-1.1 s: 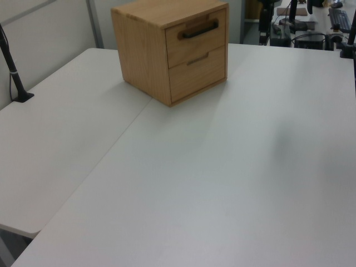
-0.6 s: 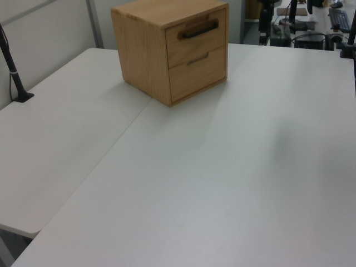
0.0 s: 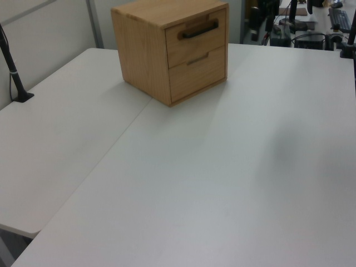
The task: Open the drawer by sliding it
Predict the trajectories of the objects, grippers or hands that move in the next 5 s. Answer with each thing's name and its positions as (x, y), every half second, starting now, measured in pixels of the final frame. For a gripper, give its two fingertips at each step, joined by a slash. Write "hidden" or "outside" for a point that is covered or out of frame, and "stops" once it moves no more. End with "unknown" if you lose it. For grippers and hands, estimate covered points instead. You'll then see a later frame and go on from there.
wooden drawer with black handle: (176, 31) (176, 31) (176, 31) (176, 31) (176, 31) (176, 31) (176, 31) (178, 32) (187, 36) (196, 39) (201, 40)
gripper: (268, 32)/(255, 41) (253, 31)/(231, 32) (237, 34)/(216, 23) (221, 29)/(209, 16) (211, 31)/(206, 25) (207, 35)/(203, 29) (206, 34)/(204, 31) (208, 34)/(206, 31) (222, 38)/(219, 36) (233, 42)/(230, 40) (238, 44)/(234, 42)

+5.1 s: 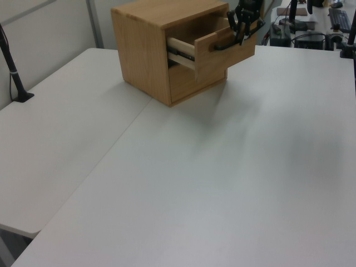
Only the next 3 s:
wooden drawer with black handle: (202, 41) (208, 43) (210, 44) stops
gripper: (239, 44)/(236, 43) (248, 47)/(244, 46) (250, 47)/(245, 46) (255, 48)/(239, 47) (261, 40)/(235, 38) (274, 28)/(255, 32) (271, 28)/(264, 36)

